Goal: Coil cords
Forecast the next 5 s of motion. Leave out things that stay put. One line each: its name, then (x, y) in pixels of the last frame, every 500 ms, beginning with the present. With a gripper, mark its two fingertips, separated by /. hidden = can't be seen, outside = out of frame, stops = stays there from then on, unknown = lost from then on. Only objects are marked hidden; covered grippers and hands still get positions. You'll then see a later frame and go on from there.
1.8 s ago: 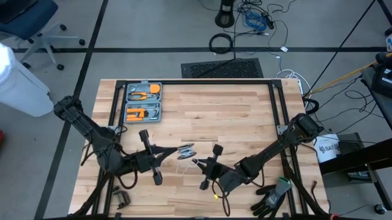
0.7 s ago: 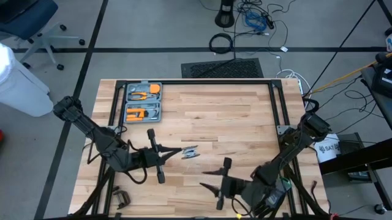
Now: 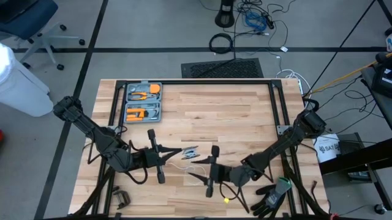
black cord spool: (190, 153) (190, 154) (190, 154) (190, 156) (190, 157) (189, 151) (188, 147) (187, 148) (183, 161) (180, 161) (179, 147)
robot's left gripper: (182, 149)/(182, 149) (182, 149)/(182, 149) (182, 150)/(182, 150) (183, 151)/(183, 152) (182, 154)/(182, 154) (178, 150)/(178, 150) (183, 143)/(183, 143) (180, 143)/(180, 143) (174, 161)/(174, 161) (168, 172)/(168, 172) (166, 159)/(166, 159)
robot's right gripper: (189, 172)/(191, 162) (188, 164)/(189, 160) (188, 161)/(188, 161) (187, 164)/(188, 160) (191, 160)/(191, 160) (205, 168)/(205, 168) (190, 170)/(190, 170) (186, 163)/(186, 163) (194, 159)/(194, 159) (206, 164)/(206, 164) (217, 171)/(217, 171)

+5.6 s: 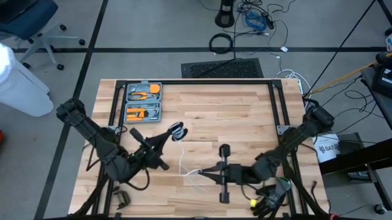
black cord spool: (178, 131) (179, 131) (175, 146) (166, 149) (166, 152) (170, 152) (171, 152) (171, 152) (172, 152) (174, 147) (178, 137)
white cord: (186, 161) (184, 164) (183, 167) (180, 170) (179, 170) (181, 170) (181, 170) (181, 170) (181, 170) (182, 169) (183, 166)
robot's left gripper: (170, 132)/(170, 132) (170, 133)/(170, 133) (165, 146)/(165, 146) (154, 150)/(154, 150) (155, 149)/(155, 149) (161, 151)/(161, 151) (161, 151)/(161, 151) (161, 151)/(161, 151) (162, 152)/(162, 153) (166, 145)/(166, 145) (168, 137)/(168, 137)
robot's right gripper: (198, 172)/(198, 172) (186, 165)/(186, 165) (192, 157)/(192, 157) (203, 165)/(204, 161) (208, 171)/(210, 165) (186, 175)/(188, 164) (180, 166)/(181, 158) (178, 162)/(179, 158) (182, 157)/(182, 157) (192, 169)/(192, 169) (184, 173)/(184, 173)

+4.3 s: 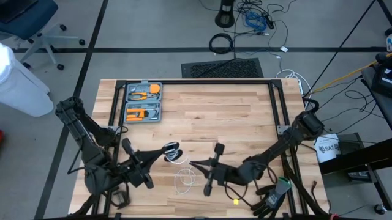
black cord spool: (173, 152) (177, 139) (178, 138) (175, 153) (174, 160) (174, 164) (173, 168) (176, 168) (177, 168) (177, 166) (176, 163)
robot's left gripper: (163, 150)/(163, 150) (168, 138)/(169, 138) (169, 139)/(169, 139) (166, 152)/(166, 153) (156, 167)/(156, 167) (157, 168)/(157, 168) (163, 166)/(163, 167) (167, 163)/(167, 164) stops
robot's right gripper: (190, 163)/(190, 163) (188, 174)/(188, 174) (179, 166)/(179, 166) (183, 157)/(183, 157) (193, 156)/(193, 156) (199, 170)/(199, 167) (185, 174)/(186, 165) (180, 170)/(180, 160) (179, 165)/(179, 159) (180, 161)/(180, 161) (193, 168)/(193, 168)

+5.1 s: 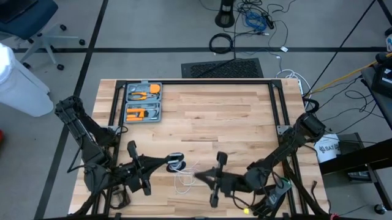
black cord spool: (176, 163) (184, 148) (184, 151) (177, 164) (172, 169) (172, 167) (176, 164) (179, 162) (181, 161) stops
robot's left gripper: (167, 159)/(167, 159) (175, 147)/(175, 147) (175, 149)/(175, 149) (167, 163)/(167, 163) (161, 167)/(161, 167) (162, 166)/(162, 166) (166, 161)/(166, 161) (168, 161)/(168, 161) (171, 157)/(171, 157) (174, 157)/(174, 157) (174, 157)/(174, 157)
robot's right gripper: (194, 175)/(194, 175) (186, 183)/(186, 183) (179, 170)/(179, 170) (182, 163)/(182, 163) (187, 161)/(187, 161) (193, 176)/(194, 169) (193, 182)/(193, 171) (195, 182)/(195, 173) (196, 186)/(196, 175) (188, 171)/(190, 163) (187, 165)/(188, 164)

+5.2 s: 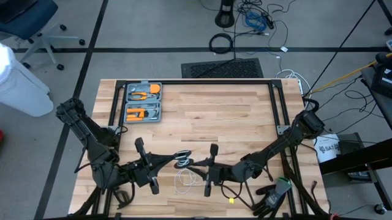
black cord spool: (183, 159) (183, 159) (183, 162) (183, 164) (183, 164) (180, 165) (181, 156) (185, 141) (189, 144) (188, 153) (176, 165)
robot's left gripper: (174, 157)/(174, 157) (174, 158)/(174, 158) (174, 160)/(174, 160) (175, 162)/(175, 162) (175, 162)/(175, 162) (172, 166)/(172, 166) (170, 153)/(170, 153) (177, 141)/(177, 141) (180, 144)/(180, 144) (178, 153)/(178, 153) (166, 163)/(166, 163)
robot's right gripper: (187, 167)/(187, 164) (186, 163)/(186, 161) (194, 160)/(194, 160) (199, 168)/(199, 168) (200, 172)/(200, 172) (209, 178)/(209, 178) (210, 194)/(210, 194) (192, 184)/(192, 184) (184, 173)/(184, 173) (184, 163)/(184, 163) (190, 170)/(190, 168)

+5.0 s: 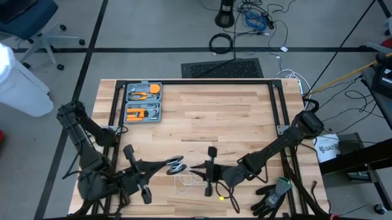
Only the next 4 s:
black cord spool: (176, 165) (173, 164) (172, 162) (173, 165) (175, 169) (177, 171) (177, 171) (178, 164) (182, 150)
robot's left gripper: (166, 163)/(166, 163) (162, 162)/(162, 162) (162, 162)/(162, 162) (164, 164)/(164, 165) (166, 169)/(166, 169) (168, 169)/(168, 169) (168, 169)/(168, 169) (166, 163)/(166, 163) (173, 149)/(174, 149)
robot's right gripper: (190, 170)/(190, 168) (207, 181)/(208, 175) (209, 183)/(211, 174) (195, 180)/(197, 170) (189, 181)/(190, 170) (186, 178)/(187, 169) (186, 173)/(186, 172) (193, 173)/(193, 173) (188, 178)/(188, 178)

